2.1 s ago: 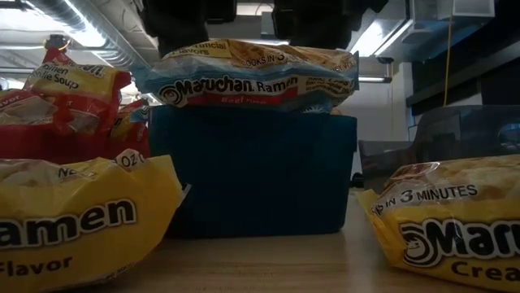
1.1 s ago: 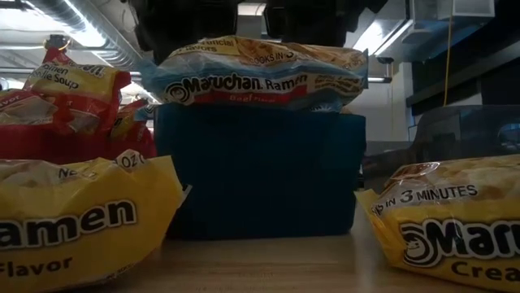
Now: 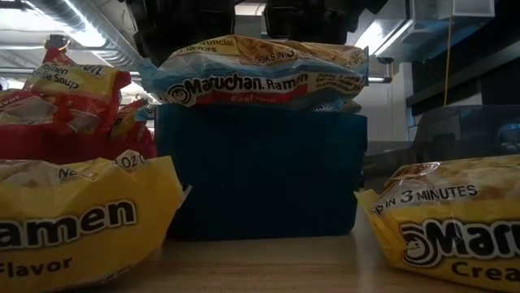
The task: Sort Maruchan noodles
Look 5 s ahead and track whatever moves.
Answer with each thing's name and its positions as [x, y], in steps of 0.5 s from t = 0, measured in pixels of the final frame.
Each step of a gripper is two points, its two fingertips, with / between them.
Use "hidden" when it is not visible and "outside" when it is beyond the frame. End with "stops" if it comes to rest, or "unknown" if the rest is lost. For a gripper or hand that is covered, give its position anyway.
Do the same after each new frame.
robot's left gripper: [198, 105]/[198, 105] [188, 84]/[188, 84] [186, 78]/[185, 73] [190, 88]/[189, 74] [193, 104]/[192, 91] [196, 111]/[195, 99] [193, 104]/[193, 104] [193, 75]/[193, 75] [200, 63]/[200, 63] [199, 64]/[199, 64] [197, 60]/[197, 60]
robot's right gripper: [277, 78]/[277, 79] [282, 81]/[282, 81] [281, 80]/[281, 80] [281, 80]/[281, 80] [280, 80]/[280, 80] [278, 77]/[278, 77] [278, 77]/[278, 77] [279, 74]/[279, 74] [280, 66]/[280, 66] [280, 65]/[280, 65] [282, 80]/[282, 80]

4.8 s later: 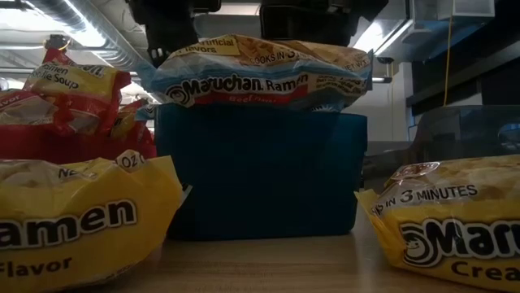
blue plastic bin: [261, 171] [279, 172] [286, 173] [286, 173] [286, 173] [286, 173] [286, 173] [286, 173] [271, 173] [252, 173] [234, 173]
light blue ramen packet: [258, 74] [281, 70] [290, 68] [290, 68] [290, 68] [290, 68] [290, 68] [292, 69] [277, 79] [256, 93] [238, 111]
robot's left gripper: [198, 60]/[198, 60] [196, 67]/[196, 67] [202, 51]/[202, 44] outside outside [121, 21]/[116, 10] outside outside outside outside outside
robot's right gripper: [280, 77]/[280, 77] [280, 82]/[280, 82] [283, 70]/[284, 86] [298, 39]/[299, 65] [384, 54]/[380, 78] outside/[377, 34] outside outside/[284, 47] [290, 1]/[284, 54] [216, 81]/[229, 110] [202, 79]/[216, 106]

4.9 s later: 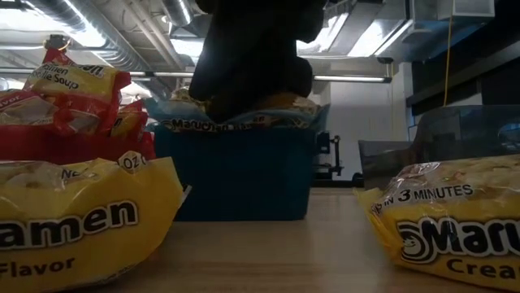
robot's right gripper: [198, 99]/[213, 120] outside outside/[395, 1] [380, 10]/[371, 20] [441, 37]/[437, 47] outside/[516, 82] outside/[508, 85] outside/[506, 83] outside/[514, 72] stops

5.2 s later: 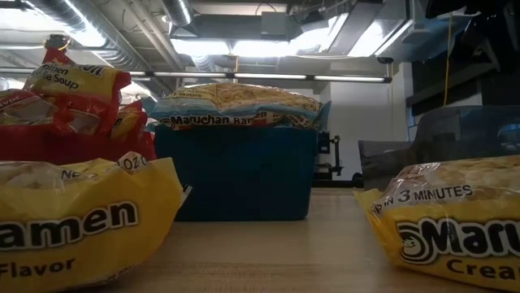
yellow ramen packet: hidden hidden [96, 8] [221, 19] [330, 28] [397, 60] [404, 106] [412, 122] [449, 141] [483, 159] [483, 159]
robot's left gripper: outside outside outside outside outside [379, 27]/[379, 26] [389, 72]/[389, 72] [381, 77]/[387, 70] outside [192, 5]/outside [181, 7]/outside
robot's right gripper: outside/[513, 71] outside/[512, 71] [513, 60]/[497, 76] [491, 92]/[491, 94] [485, 55]/[487, 66] outside/[431, 10] outside outside outside outside [504, 35]/[484, 57]

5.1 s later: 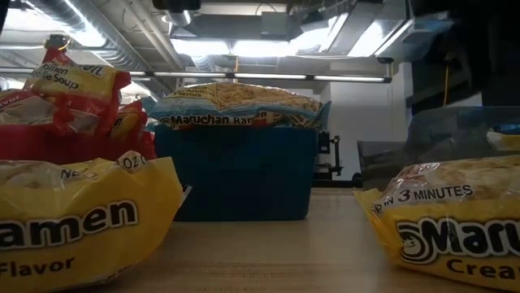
yellow ramen packet: [483, 159] [483, 159] [482, 161] [481, 162] [481, 163] [481, 165] hidden [475, 138] [448, 107] [438, 94] [444, 105]
robot's left gripper: [174, 9]/outside [105, 0]/outside outside outside outside outside outside outside [139, 3]/outside [122, 10]/[119, 3] [115, 9]/[111, 3]
robot's right gripper: [502, 70]/[480, 85] [484, 131]/[454, 133] [493, 141]/[460, 143] [470, 150]/[468, 150] [466, 138]/[455, 139] [490, 150]/[438, 149] [487, 172]/[454, 170] [486, 164]/[485, 164] [442, 60]/[442, 60] [434, 65]/[434, 65] [434, 73]/[434, 73]

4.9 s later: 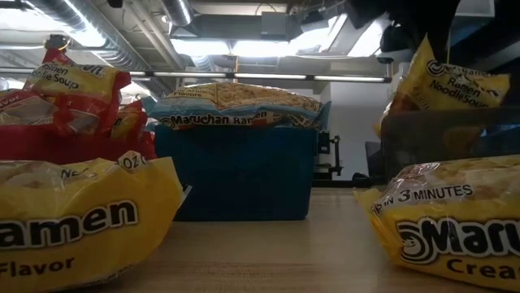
yellow ramen packet: [443, 103] [451, 111] [463, 134] [456, 145] [451, 153] [454, 153] stops
translucent gray plastic bin: [449, 164] [449, 164] [461, 165] stops
robot's left gripper: [116, 9]/[112, 2] [116, 12]/[112, 6] [117, 12]/[113, 7] [110, 11]/[105, 4] [106, 10]/[101, 3] [107, 10]/[101, 3] [107, 10]/[102, 3] [120, 8]/[115, 2] outside outside [180, 6]/outside
robot's right gripper: [435, 73]/[435, 73] [436, 83]/[436, 83] [447, 112]/[447, 112] [428, 120]/[428, 120] [436, 141]/[436, 141] [430, 143]/[428, 144] [428, 127]/[424, 128] [402, 86]/[399, 92] [402, 48]/[401, 58] [410, 56]/[408, 69] [412, 64]/[411, 76]

